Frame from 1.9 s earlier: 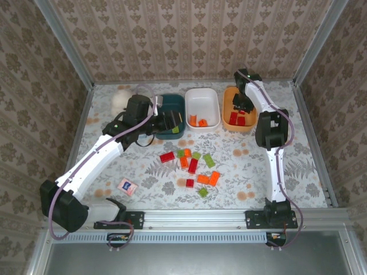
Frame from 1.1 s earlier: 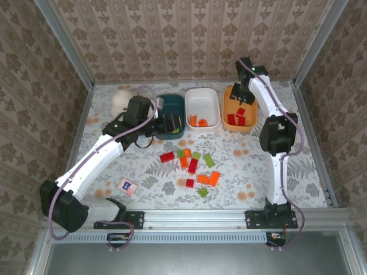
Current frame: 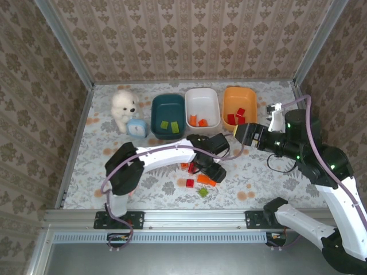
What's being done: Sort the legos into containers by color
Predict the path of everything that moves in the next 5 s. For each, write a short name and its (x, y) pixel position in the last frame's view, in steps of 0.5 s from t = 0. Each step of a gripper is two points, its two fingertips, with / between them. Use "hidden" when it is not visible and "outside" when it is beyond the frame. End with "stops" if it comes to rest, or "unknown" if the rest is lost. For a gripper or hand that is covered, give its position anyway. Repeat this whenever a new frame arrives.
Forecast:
long orange lego brick: (214, 178) (214, 178) (214, 178) (213, 178) (211, 142) (205, 103) (210, 116) (212, 119) stops
robot's left gripper: (208, 171)/(219, 179) (206, 174)/(217, 181) (210, 176)/(219, 182) (210, 177)/(216, 181) (208, 143)/(214, 145) (203, 102)/(208, 101) (208, 115)/(213, 115) (206, 115)/(215, 114) (187, 100)/(198, 97) (157, 137)/(169, 133) (124, 157)/(136, 151)
robot's right gripper: (235, 130)/(248, 134) (235, 132)/(248, 135) (234, 131)/(247, 134) (235, 130)/(247, 134) (238, 117)/(250, 122) (219, 109)/(231, 117) (219, 110)/(230, 118) (220, 112)/(232, 120) (224, 126)/(237, 129) (201, 148)/(215, 145) (170, 164)/(184, 155)

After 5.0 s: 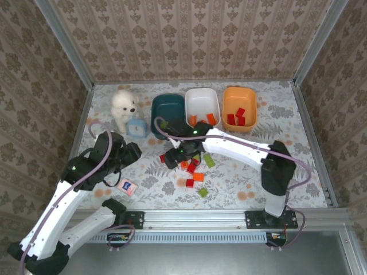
long red lego brick: (167, 157) (167, 157) (167, 157) (167, 157) (180, 146) (202, 127) (224, 108) (232, 105) (231, 108) stops
robot's left gripper: (124, 157)/(136, 151) (118, 159)/(131, 153) (117, 158)/(130, 152) (116, 158)/(129, 153) (118, 157)/(131, 152) (140, 142)/(152, 138) (172, 128)/(184, 127) (177, 126)/(188, 125) (179, 130)/(191, 131) (195, 164)/(204, 172) (199, 186)/(208, 197)
robot's right gripper: (170, 164)/(185, 156) (170, 161)/(177, 147) (167, 164)/(170, 149) (166, 163)/(168, 150) (165, 158)/(166, 153) (188, 115)/(193, 111) (226, 103)/(232, 104) (229, 104)/(234, 105) (226, 105)/(237, 108) (218, 92)/(232, 93) (237, 132)/(249, 132)

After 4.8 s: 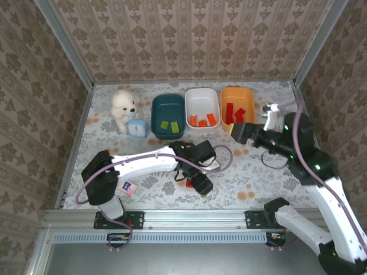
small green lego brick: (203, 192) (203, 193) (203, 193) hidden hidden hidden hidden (166, 118) stops
robot's left gripper: (198, 181)/(206, 191) (200, 185)/(210, 197) (198, 189)/(206, 199) (199, 190)/(205, 197) (203, 175)/(208, 180) (173, 121)/(180, 122) (165, 111)/(171, 111) (162, 118)/(169, 119) (161, 118)/(170, 119) (158, 102)/(175, 99) (155, 134)/(171, 133)
robot's right gripper: (230, 126)/(243, 127) (235, 132)/(248, 132) (235, 132)/(247, 133) (236, 131)/(247, 133) (237, 130)/(249, 131) (222, 120)/(235, 123) (204, 125)/(218, 127) (204, 123)/(217, 125) (204, 124)/(218, 125) (203, 137)/(219, 134) (196, 169)/(213, 164)

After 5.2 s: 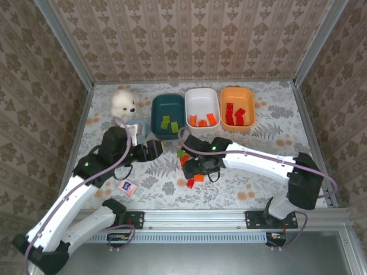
long orange lego brick: (183, 162) (183, 162) (183, 162) (183, 162) (183, 162) hidden (203, 105) (202, 107) (200, 109) hidden (200, 111)
robot's left gripper: (146, 148)/(161, 146) (135, 156)/(151, 154) (134, 157)/(149, 155) (135, 157)/(150, 154) (136, 155)/(152, 153) (152, 140)/(167, 137) (159, 127)/(173, 123) (160, 128)/(174, 124) (165, 128)/(180, 126) (192, 141)/(207, 138) (200, 156)/(215, 150)
robot's right gripper: (189, 173)/(207, 169) (177, 164)/(189, 160) (178, 163)/(189, 159) (180, 164)/(188, 161) (180, 162)/(186, 160) (187, 110)/(193, 110) (199, 105)/(204, 106) (195, 109)/(204, 112) (196, 89)/(207, 93) (222, 134)/(234, 135) (230, 159)/(241, 157)

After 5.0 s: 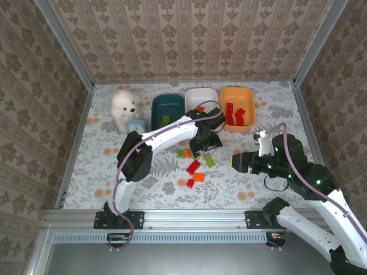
long green lego brick: (209, 160) (209, 160) (209, 161) (209, 161) (208, 161) (202, 147) (189, 122) (178, 113) (176, 113) stops
robot's left gripper: (200, 156)/(215, 150) (202, 164)/(215, 158) (205, 163)/(215, 158) (204, 166)/(214, 162) (205, 165)/(210, 163) (204, 155)/(209, 153) (175, 116)/(179, 114) (174, 112)/(178, 111) (172, 116)/(178, 114) (171, 113)/(180, 109) (155, 107)/(168, 100)
robot's right gripper: (230, 159)/(241, 157) (232, 162)/(243, 160) (232, 162)/(243, 161) (232, 162)/(243, 161) (231, 162)/(243, 161) (232, 160)/(243, 158) (219, 151)/(231, 150) (207, 141)/(219, 141) (206, 139)/(218, 139) (208, 140)/(220, 140) (196, 157)/(210, 155)

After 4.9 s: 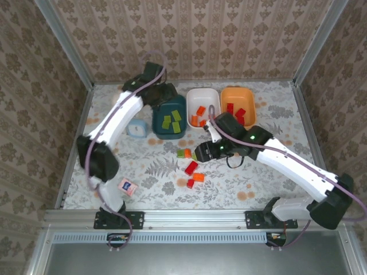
long red lego brick: (191, 168) (191, 168) (191, 168) (191, 168) (191, 167) (220, 122) (229, 113) (237, 103) stops
robot's left gripper: (161, 102)/(173, 96) (150, 142)/(162, 138) (146, 153)/(156, 152) (143, 159)/(154, 157) (143, 159)/(154, 157) (160, 141)/(172, 138) (186, 118)/(198, 115) (189, 114)/(201, 111) (187, 118)/(200, 116) (185, 135)/(197, 137) (188, 152)/(202, 155)
robot's right gripper: (198, 155)/(211, 152) (186, 163)/(201, 163) (184, 164)/(198, 168) (186, 166)/(198, 170) (188, 165)/(193, 167) (216, 120)/(221, 122) (236, 96)/(241, 98) (239, 100)/(244, 102) (235, 99)/(243, 103) (223, 80)/(234, 83) (222, 135)/(233, 136)

